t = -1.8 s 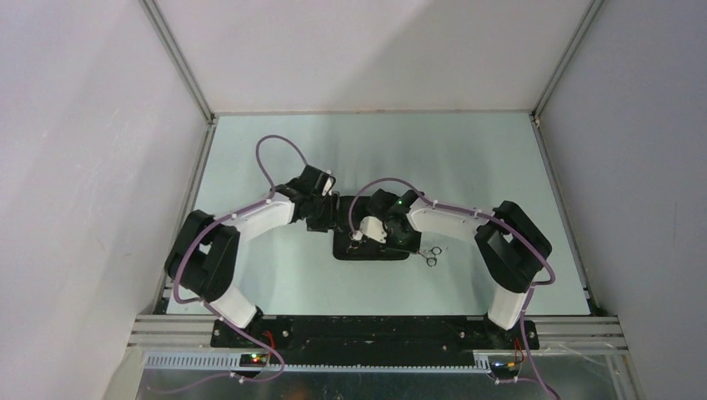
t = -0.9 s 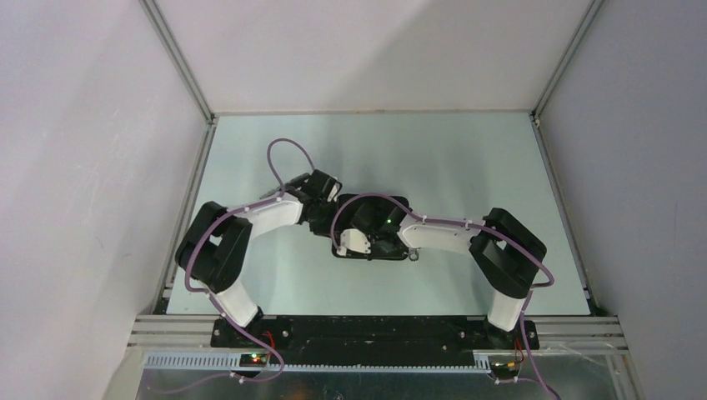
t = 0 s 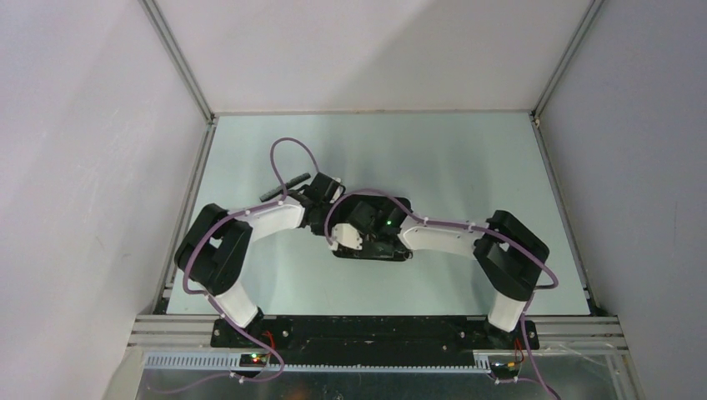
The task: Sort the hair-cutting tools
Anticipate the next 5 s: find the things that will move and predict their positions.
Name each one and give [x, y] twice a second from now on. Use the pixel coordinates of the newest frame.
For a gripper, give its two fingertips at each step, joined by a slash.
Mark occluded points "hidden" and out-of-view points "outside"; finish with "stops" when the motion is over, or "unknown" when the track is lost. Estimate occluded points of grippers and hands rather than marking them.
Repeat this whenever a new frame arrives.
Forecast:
robot's right gripper: [383, 248]/[383, 239] [407, 233]/[415, 228] [411, 252]/[417, 252] [412, 253]/[412, 253] [405, 255]/[405, 255] [403, 255]/[403, 255] [390, 253]/[390, 253] [392, 254]/[392, 254] [393, 253]/[393, 253] [387, 225]/[397, 222] [389, 222]/[394, 221]

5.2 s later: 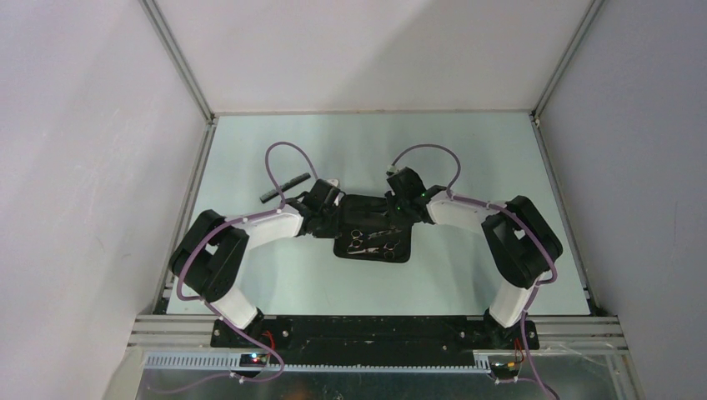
black zippered tool case: [373, 229] [374, 229] [382, 229] [385, 229] stops
silver scissors: [374, 251] [376, 251] [383, 251] [386, 251] stops
silver thinning scissors: [374, 236] [376, 238] [383, 239] [386, 239] stops
robot's left gripper: [338, 236]/[338, 236] [338, 236]/[338, 236] [350, 238]/[352, 238] [306, 187]/[330, 186] [267, 176]/[292, 174] [271, 189]/[292, 188] [277, 197]/[296, 195] [274, 193]/[291, 189] [281, 198]/[295, 195] [288, 209]/[301, 205] [274, 196]/[291, 191]
robot's right gripper: [390, 225]/[393, 224] [390, 231]/[393, 231] [405, 199]/[420, 200] [430, 186]/[455, 187] [437, 194]/[464, 195] [439, 195]/[465, 196] [438, 197]/[464, 198] [437, 198]/[463, 200] [437, 199]/[464, 200] [439, 203]/[465, 205] [440, 203]/[466, 206]

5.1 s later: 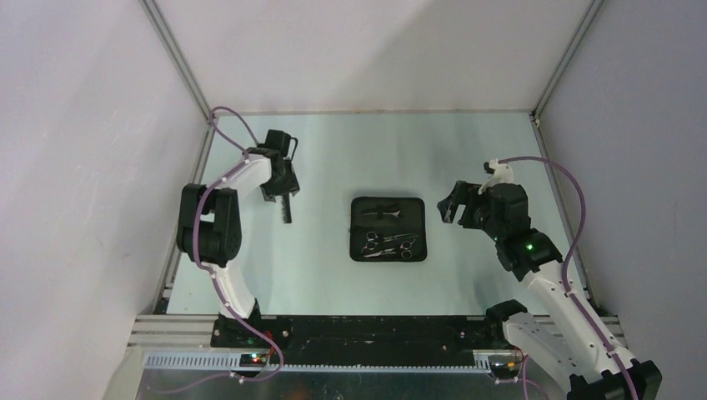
black comb: [285, 197] [285, 197] [294, 196] [318, 197] hidden hidden hidden hidden [388, 230] [388, 230] [377, 235]
robot's left gripper: [275, 199]/[291, 194] [284, 213]/[297, 208] [295, 213]/[295, 212] [311, 206]/[311, 206] [347, 213]/[347, 213] [371, 222]/[371, 222] [374, 228]/[374, 231] [374, 205]/[378, 224] [366, 151]/[384, 164] [374, 183]/[389, 191] [360, 213]/[372, 216]
robot's right gripper: [440, 203]/[466, 206] [441, 205]/[467, 208] [441, 205]/[466, 208] [438, 206]/[463, 210] [439, 206]/[463, 210] [442, 206]/[468, 211] [442, 207]/[468, 212] [436, 221]/[460, 225] [415, 263]/[423, 263] [412, 272]/[414, 271] [413, 255]/[416, 255]

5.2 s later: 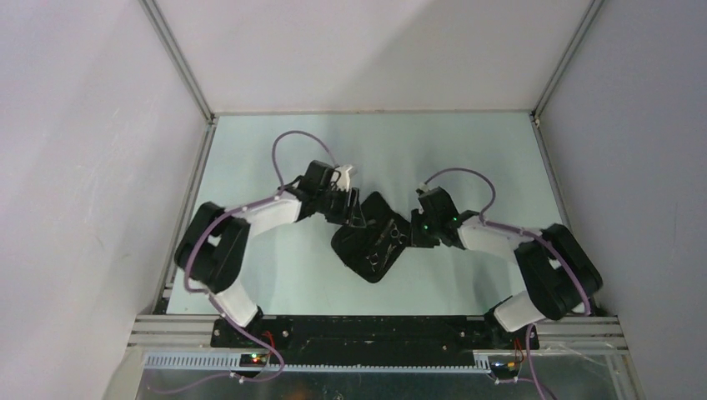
silver scissors: [392, 245] [379, 237] hidden hidden hidden hidden hidden hidden hidden hidden hidden
robot's left gripper: [354, 223]/[365, 225] [347, 233]/[359, 233] [353, 231]/[366, 231] [372, 237]/[380, 236] [368, 237]/[376, 237] [346, 242]/[358, 241] [353, 249]/[358, 248] [356, 251]/[362, 250] [361, 250]/[368, 248] stops
robot's right gripper: [406, 244]/[409, 244] [379, 225]/[383, 225] [387, 224]/[397, 225] [382, 227]/[392, 229] [380, 236]/[382, 236] [381, 236]/[382, 236] [386, 236]/[390, 236] [379, 254]/[388, 252] [371, 285]/[379, 279] [370, 283]/[378, 276] [365, 277]/[373, 272]

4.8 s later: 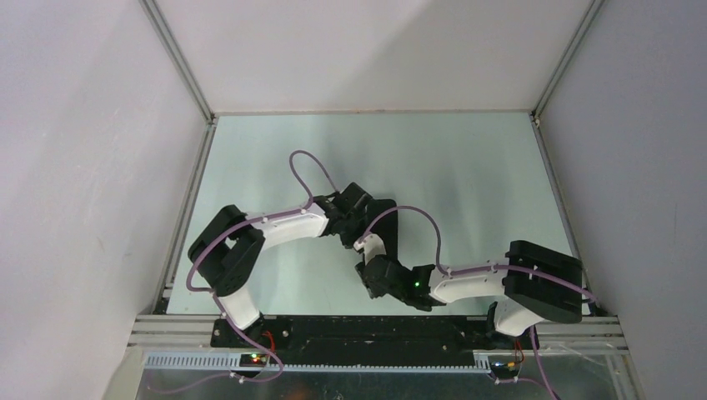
robot's left gripper: [364, 247]/[371, 245] [365, 250]/[372, 248] [362, 252]/[368, 251] [359, 254]/[366, 252] [361, 250]/[368, 249] [360, 248]/[366, 247] [352, 243]/[357, 242] [362, 242]/[375, 237] [373, 240]/[387, 238] [374, 237]/[388, 236] [354, 233]/[373, 231]
robot's right gripper: [364, 280]/[373, 274] [378, 268]/[387, 264] [378, 270]/[387, 265] [373, 271]/[382, 264] [375, 266]/[381, 262] [377, 264]/[377, 264] [387, 278]/[387, 278] [383, 278]/[383, 278] [385, 279]/[385, 279] [408, 282]/[408, 282] [411, 267]/[430, 265]

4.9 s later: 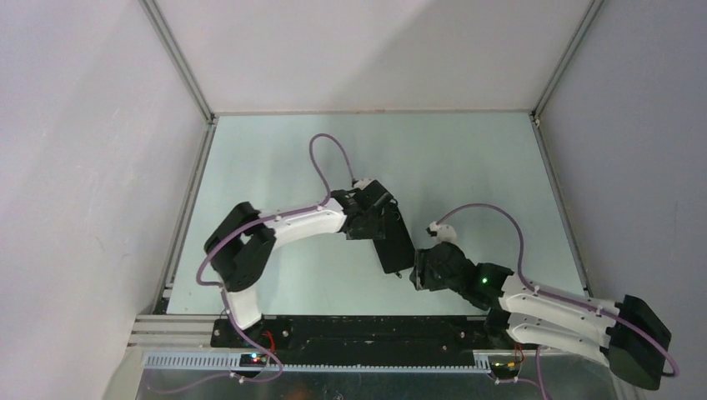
black zippered tool case: [390, 234] [390, 234] [391, 234] [393, 234] [374, 233] [355, 231] [358, 232] [364, 233] stops
robot's left gripper: [361, 235]/[378, 235] [346, 235]/[367, 229] [359, 242]/[378, 237] [368, 241]/[384, 236] [357, 235]/[368, 231] [339, 232]/[351, 230] [340, 233]/[352, 231] [348, 237]/[361, 233] stops
robot's right gripper: [411, 276]/[427, 274] [402, 231]/[427, 234] [391, 225]/[411, 230] [403, 230]/[407, 232] [384, 231]/[387, 233] [368, 236]/[369, 237] [369, 238]/[379, 238] [354, 280]/[364, 272] [349, 277]/[358, 270] [355, 268]/[355, 268] [376, 274]/[376, 274]

